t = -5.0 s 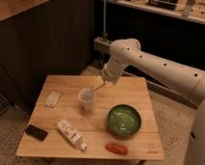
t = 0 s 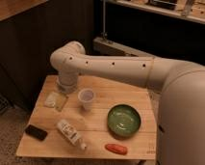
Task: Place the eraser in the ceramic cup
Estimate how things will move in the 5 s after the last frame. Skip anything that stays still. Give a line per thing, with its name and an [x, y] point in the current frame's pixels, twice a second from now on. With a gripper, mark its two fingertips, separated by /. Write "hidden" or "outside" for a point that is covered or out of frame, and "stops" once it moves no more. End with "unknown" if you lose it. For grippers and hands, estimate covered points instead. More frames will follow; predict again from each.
robot's right gripper: [58, 109]/[73, 91] [52, 111]/[67, 92] [47, 113]/[62, 94] [46, 114]/[60, 95] [45, 116]/[59, 96] [44, 117]/[58, 97] [43, 119]/[57, 98] [43, 121]/[57, 100] [43, 124]/[56, 103] [42, 128]/[55, 106] [42, 133]/[54, 110]

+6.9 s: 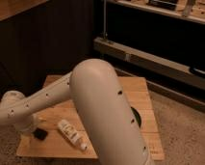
robot's right gripper: [27, 147]/[42, 122] [23, 145]/[37, 122] [20, 144]/[33, 121] [20, 145]/[32, 121] [22, 143]/[35, 120] [23, 141]/[35, 121] [27, 135]/[32, 126] [27, 135]/[32, 127] [25, 138]/[33, 125] stops

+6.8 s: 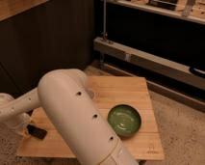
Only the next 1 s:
robot's right gripper: [26, 135]/[30, 127] [26, 135]/[30, 127] [29, 131]/[30, 129]

